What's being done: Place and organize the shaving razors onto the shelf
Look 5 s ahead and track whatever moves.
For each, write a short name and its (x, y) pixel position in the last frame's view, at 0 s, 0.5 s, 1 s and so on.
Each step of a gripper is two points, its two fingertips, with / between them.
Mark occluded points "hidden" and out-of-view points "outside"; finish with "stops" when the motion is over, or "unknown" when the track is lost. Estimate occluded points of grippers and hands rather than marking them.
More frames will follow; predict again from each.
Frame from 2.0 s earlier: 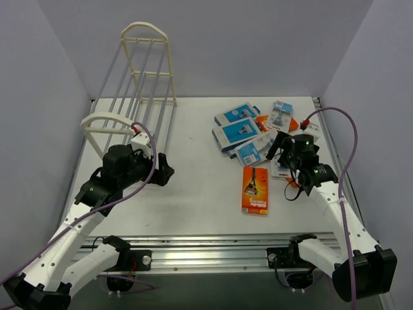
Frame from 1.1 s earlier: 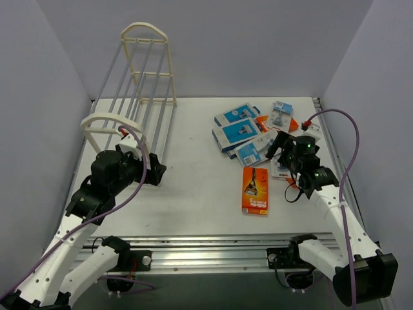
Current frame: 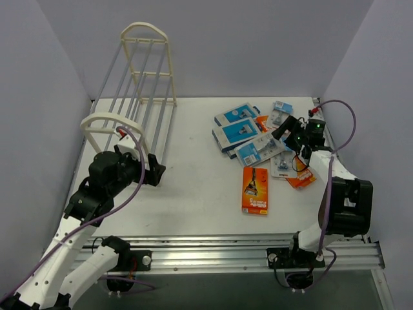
blue razor blister pack A: (259, 149) (259, 149) (259, 149) (254, 151) (245, 157) (238, 162) (220, 169) (205, 175) stops
robot's right gripper: (273, 132)/(288, 142) (274, 134)/(288, 144) (271, 135)/(284, 143) (269, 139)/(277, 144) (262, 147)/(266, 149) (249, 157)/(254, 159) (231, 163)/(237, 165) (210, 169)/(220, 171) (210, 157)/(223, 153) (211, 159)/(222, 150) (210, 167)/(218, 156)

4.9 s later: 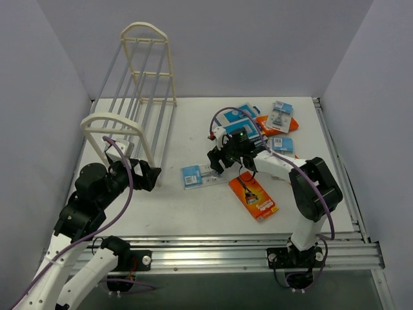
blue razor blister pack A: (205, 175) (205, 175) (203, 175) (201, 175) (199, 174) (198, 174) (199, 172) (202, 163) (203, 144) (200, 112) (189, 92)
robot's left gripper: (139, 160)/(160, 168) (139, 160)/(161, 168) (139, 160)/(161, 168) (139, 160)/(161, 168) (139, 160)/(161, 168) (139, 160)/(161, 168) (139, 160)/(160, 168) (135, 161)/(157, 169) (111, 161)/(136, 166) (95, 151)/(122, 154) (90, 109)/(122, 111)
robot's right gripper: (211, 165)/(219, 155) (206, 178)/(212, 165) (205, 175)/(211, 165) (201, 177)/(203, 174) (197, 175)/(199, 173) (194, 176)/(200, 170) (199, 174)/(202, 171) (204, 174)/(205, 173) (199, 134)/(200, 133) (200, 112)/(201, 111) (190, 93)/(192, 92)

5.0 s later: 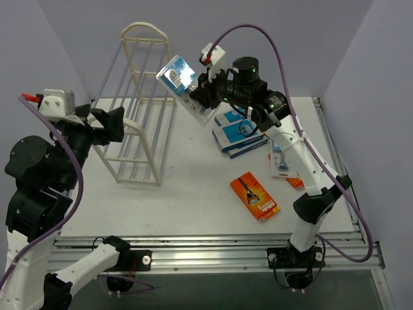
blue razor blister pack A: (188, 90) (182, 102) (177, 97) (178, 101) (179, 102) (181, 104) (176, 101) (146, 83) (131, 66) (130, 60) (132, 60)
robot's left gripper: (91, 105)/(123, 108) (128, 77)/(155, 84) (142, 88)/(160, 89) (155, 92)/(167, 91) (158, 91)/(165, 91) (158, 91)/(165, 91) (159, 90)/(161, 90) (125, 76)/(127, 74) (107, 59)/(107, 57) (106, 52)/(106, 49) (109, 55)/(109, 52)
robot's right gripper: (189, 93)/(191, 92) (180, 103)/(181, 102) (182, 100)/(183, 99) (179, 107)/(180, 106) (181, 104)/(182, 103) (182, 107)/(183, 106) (181, 111)/(190, 97) (190, 114)/(204, 96) (204, 129)/(218, 114) (208, 130)/(222, 115) (210, 130)/(224, 116)

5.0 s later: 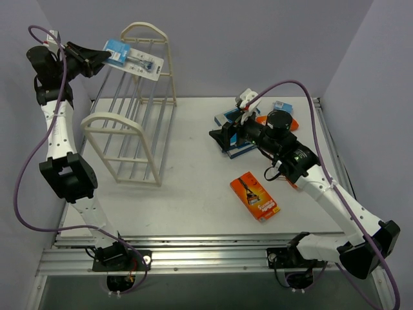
blue razor blister pack A: (132, 60) (132, 60) (133, 63) (133, 65) (133, 66) (133, 66) (134, 66) (137, 74) (136, 76) (134, 73) (131, 68)
cream shelf rack with metal rods: (133, 108) (133, 108) (133, 108) (133, 108) (133, 108) (133, 108) (134, 109) (145, 116) (144, 118) (141, 114) (137, 110)
robot's left gripper: (109, 54)/(109, 51) (110, 57)/(110, 51) (110, 61)/(111, 49) (107, 64)/(112, 52) (106, 68)/(112, 55) (89, 79)/(98, 65) (91, 110)/(105, 98) (105, 128)/(124, 120) (99, 131)/(119, 122) (95, 128)/(115, 118) (90, 114)/(110, 106)
robot's right gripper: (210, 131)/(224, 116) (211, 130)/(225, 115) (212, 130)/(227, 117) (212, 133)/(226, 120) (213, 135)/(227, 122) (218, 133)/(233, 124) (262, 132)/(275, 134) (279, 146)/(291, 149) (278, 149)/(288, 152) (274, 148)/(285, 151) (273, 148)/(283, 151)

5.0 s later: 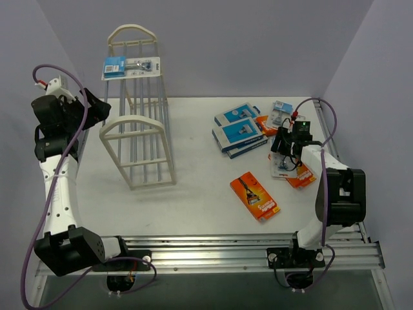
blue razor blister pack A: (131, 68) (131, 68) (131, 68) (131, 68) (131, 68) (131, 68) (131, 68) (131, 68) (132, 68) (137, 69) (143, 70)
robot's left gripper: (90, 113)/(109, 105) (85, 113)/(106, 105) (79, 117)/(101, 108) (88, 127)/(107, 115) (85, 130)/(105, 118) (84, 112)/(103, 101) (99, 109)/(114, 102) (104, 108)/(117, 105) (108, 109)/(114, 109) (110, 107)/(112, 107) (102, 107)/(120, 107)

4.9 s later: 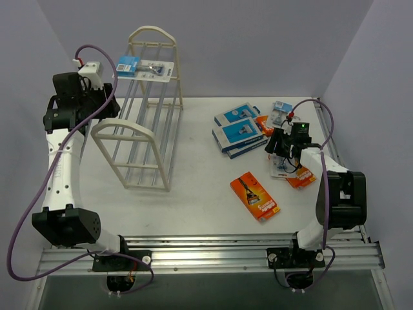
blue razor blister pack B: (283, 158) (283, 158) (283, 158) (283, 158) (279, 155) (259, 135) (228, 122) (188, 123) (179, 125) (178, 125) (179, 121)
robot's left gripper: (105, 107)/(120, 107) (93, 107)/(116, 106) (75, 112)/(102, 107) (74, 117)/(103, 110) (64, 106)/(93, 98) (63, 95)/(94, 89) (92, 81)/(117, 79) (124, 85)/(143, 84) (147, 94)/(162, 95) (159, 98)/(170, 101) (165, 101)/(172, 103)
robot's right gripper: (266, 148)/(275, 151) (266, 148)/(275, 151) (273, 147)/(282, 150) (275, 155)/(284, 158) (279, 155)/(280, 156) (269, 140)/(271, 140) (222, 112)/(224, 111) (194, 127)/(195, 125) (185, 129)/(186, 127) (184, 129)/(185, 128) (185, 123)/(186, 121)

